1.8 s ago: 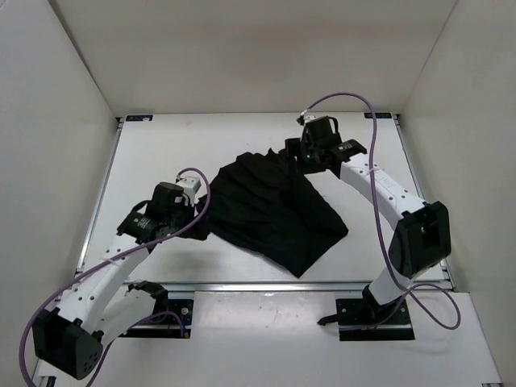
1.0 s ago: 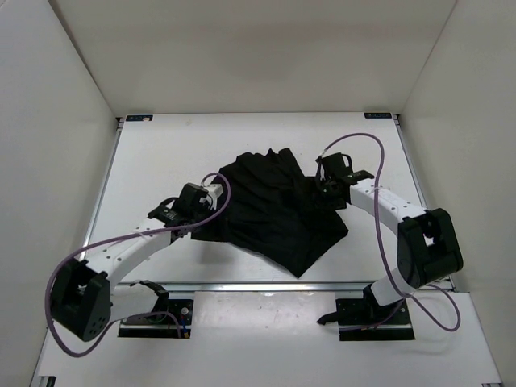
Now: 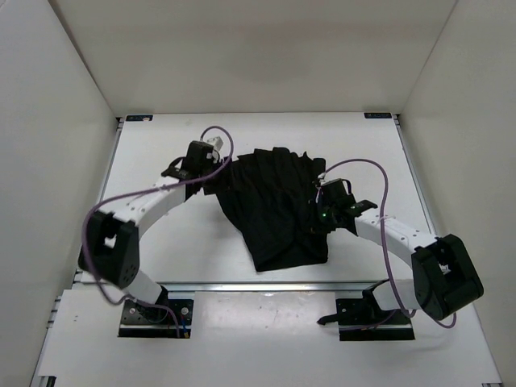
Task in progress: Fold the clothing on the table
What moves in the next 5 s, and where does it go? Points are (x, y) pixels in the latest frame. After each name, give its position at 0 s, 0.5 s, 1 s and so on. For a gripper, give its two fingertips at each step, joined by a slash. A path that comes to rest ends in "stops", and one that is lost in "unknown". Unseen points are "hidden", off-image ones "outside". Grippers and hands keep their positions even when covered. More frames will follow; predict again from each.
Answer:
black pleated skirt: (276, 205) (275, 205) (274, 205) (278, 201) (281, 198) (274, 192) (254, 201) (241, 210) (245, 191) (263, 185) (265, 145)
left gripper: (227, 189)/(229, 170) (249, 214)/(250, 197) (271, 239)/(271, 224) (265, 222)/(265, 212) (258, 204)/(258, 197) (226, 190)/(226, 186) (209, 225)/(208, 221) (204, 255)/(202, 251) (199, 218)/(198, 214) (196, 172)/(195, 168) (202, 121)/(202, 117)
right gripper: (310, 234)/(307, 212) (309, 235)/(306, 214) (307, 236)/(305, 216) (312, 228)/(311, 213) (318, 220)/(317, 211) (317, 202)/(316, 198) (308, 232)/(306, 222) (297, 261)/(295, 251) (307, 204)/(307, 199) (342, 167)/(342, 162) (334, 120)/(334, 115)

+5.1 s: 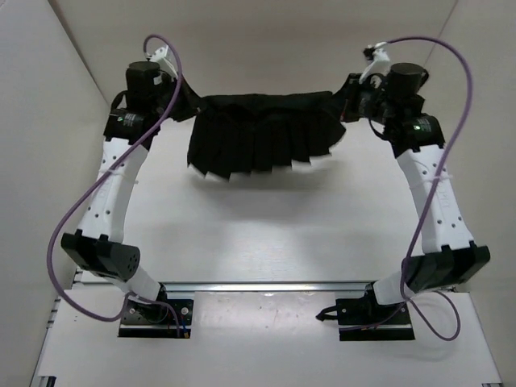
black pleated skirt: (264, 132) (256, 175) (262, 203) (267, 214) (267, 211) (266, 207) (265, 205) (265, 204) (275, 201) (282, 198) (269, 201)
left gripper: (205, 108)/(204, 104) (213, 213)/(212, 209) (213, 242)/(212, 238) (205, 234)/(205, 230) (212, 215)/(212, 211) (210, 214)/(207, 202) (205, 227)/(199, 208) (202, 236)/(201, 227) (212, 229)/(212, 225) (236, 226)/(236, 223) (243, 226)/(243, 223)
right gripper: (329, 107)/(329, 102) (320, 199)/(320, 195) (324, 235)/(324, 231) (332, 240)/(332, 236) (324, 212)/(324, 208) (331, 210)/(326, 202) (340, 224)/(328, 211) (331, 225)/(324, 215) (337, 217)/(336, 213) (316, 199)/(315, 195) (251, 202)/(249, 197)

